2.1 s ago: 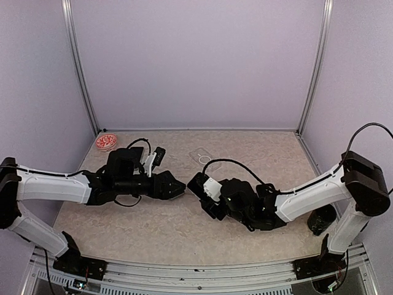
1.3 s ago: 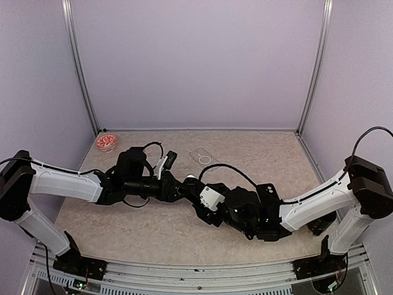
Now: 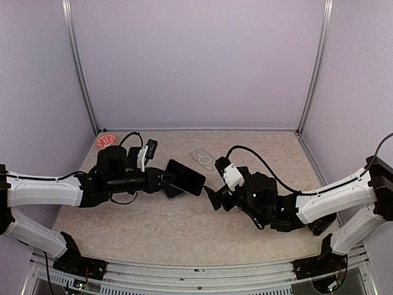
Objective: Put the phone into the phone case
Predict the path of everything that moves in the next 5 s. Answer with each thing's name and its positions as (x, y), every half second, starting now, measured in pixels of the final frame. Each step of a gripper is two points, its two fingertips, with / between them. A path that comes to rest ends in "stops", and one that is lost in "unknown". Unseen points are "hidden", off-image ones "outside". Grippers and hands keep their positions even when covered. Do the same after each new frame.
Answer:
black smartphone: (184, 177) (174, 172) (164, 167) (162, 168) (162, 169) (161, 170) (159, 169) (147, 164) (139, 162) (140, 163) (146, 163)
black phone case: hidden hidden (269, 200) (269, 200) (268, 200) (260, 199) (243, 197) (220, 198) (211, 200) stops
robot's left gripper: (174, 176)/(175, 177) (155, 167)/(156, 167) (153, 167)/(154, 167) (152, 168)/(153, 168) (152, 170)/(153, 169) (152, 171)/(153, 171) (151, 171)/(152, 171) (136, 164)/(137, 164) (129, 165)/(130, 165) (129, 165)/(130, 165) (136, 165)/(137, 165)
robot's right gripper: (205, 187)/(229, 169) (236, 175)/(258, 172) (246, 185)/(263, 185) (248, 191)/(261, 191) (251, 192)/(258, 192) (254, 192)/(254, 192) (225, 186)/(226, 185) (204, 192)/(204, 192) (195, 203)/(196, 201) (190, 206)/(200, 194) (199, 189)/(214, 178)

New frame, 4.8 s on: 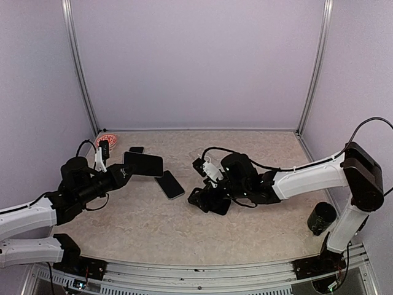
black smartphone: (143, 164) (156, 167) (172, 173) (184, 171) (196, 168) (200, 167) (202, 168) (206, 171) (209, 175) (214, 179) (220, 186)
robot's left gripper: (134, 166)/(135, 166) (142, 165)/(143, 165) (159, 175)/(160, 175) (171, 171)/(172, 171) (183, 171)/(183, 171) (189, 170)/(190, 170) (190, 170)/(190, 170) (190, 170)/(191, 170) (182, 170)/(188, 171) (181, 178)/(191, 180) (183, 189)/(194, 190)
robot's right gripper: (190, 199)/(205, 182) (202, 186)/(214, 178) (203, 180)/(208, 175) (205, 178)/(206, 174) (207, 178)/(206, 175) (207, 177)/(206, 175) (206, 177)/(206, 176) (206, 177)/(206, 177) (209, 183)/(209, 183) (216, 184)/(217, 184) (220, 191)/(221, 191)

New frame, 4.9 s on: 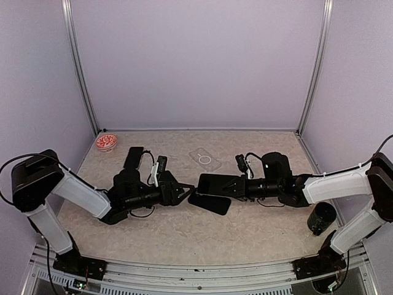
black smartphone: (219, 185) (220, 189) (223, 190) (225, 190) (227, 190) (224, 194) (221, 196) (219, 196) stops
robot's left gripper: (182, 187)/(193, 188) (186, 191)/(199, 192) (186, 194)/(200, 194) (187, 197)/(201, 197) (191, 200)/(205, 200) (192, 199)/(206, 199) (193, 197)/(207, 197) stops
robot's right gripper: (220, 190)/(221, 190) (220, 193)/(221, 194) (222, 194)/(223, 195) (224, 194)/(225, 194) (226, 192)/(227, 193) (224, 199)/(225, 199) (223, 198)/(224, 198) (221, 199)/(221, 200) stops

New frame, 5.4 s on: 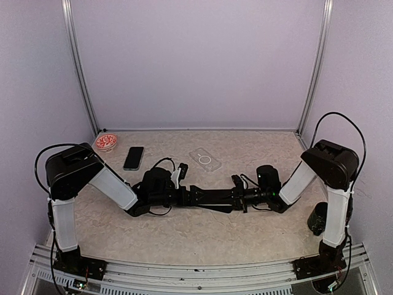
black smartphone: (216, 197) (214, 196) (213, 195) (212, 196) (211, 192) (211, 192) (210, 193) (208, 194) (206, 195) stops
robot's left gripper: (194, 196)/(208, 195) (194, 196)/(208, 195) (193, 195)/(208, 194) (191, 196)/(205, 196) (189, 198)/(202, 198) (191, 198)/(203, 197) (197, 197)/(204, 196) (198, 198)/(204, 197) (199, 200)/(203, 199) stops

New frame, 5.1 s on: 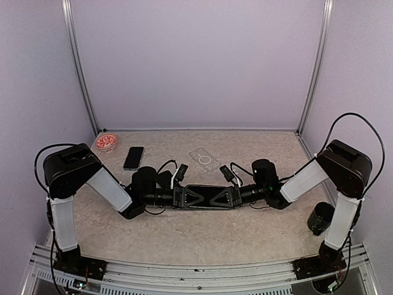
black phone case: (206, 197) (206, 196) (205, 194) (204, 193) (202, 191) (201, 191) (200, 193) (200, 193) (201, 195) stops
robot's left gripper: (202, 200)/(203, 199) (202, 198)/(203, 198) (200, 196)/(201, 196) (199, 195)/(200, 195) (197, 194)/(197, 194) (194, 192)/(195, 193) (194, 196)/(193, 196) (193, 195)/(192, 196) (195, 199)/(195, 200) stops
robot's right gripper: (210, 203)/(211, 203) (211, 201)/(212, 202) (214, 200)/(217, 200) (219, 199)/(224, 198) (225, 190)/(230, 186) (230, 194)/(233, 189) (230, 195)/(227, 189) (230, 195)/(225, 191) (228, 193)/(225, 190) stops

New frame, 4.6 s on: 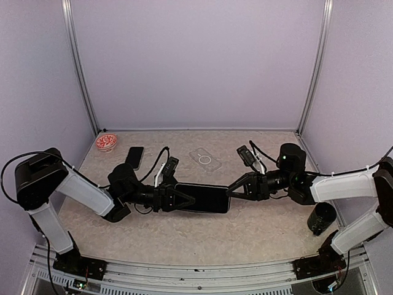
black smartphone: (202, 198) (202, 197) (202, 195) (199, 187) (198, 185) (198, 185) (198, 188) (198, 190) stops
black phone case: (202, 198) (202, 197) (202, 195) (199, 187) (198, 185) (198, 185) (198, 188) (198, 190) stops
robot's left gripper: (195, 200)/(195, 201) (196, 199)/(195, 200) (195, 197)/(194, 197) (193, 189)/(192, 190) (191, 186)/(191, 187) (191, 188)/(191, 189) (192, 192)/(191, 192) stops
robot's right gripper: (226, 193)/(225, 193) (226, 193)/(225, 192) (225, 195)/(223, 192) (225, 195)/(223, 190) (223, 198)/(220, 193) (219, 196)/(218, 193) (218, 195)/(217, 194) (219, 195)/(218, 195) (219, 196)/(219, 195) (219, 197)/(218, 195) (217, 202)/(216, 199)

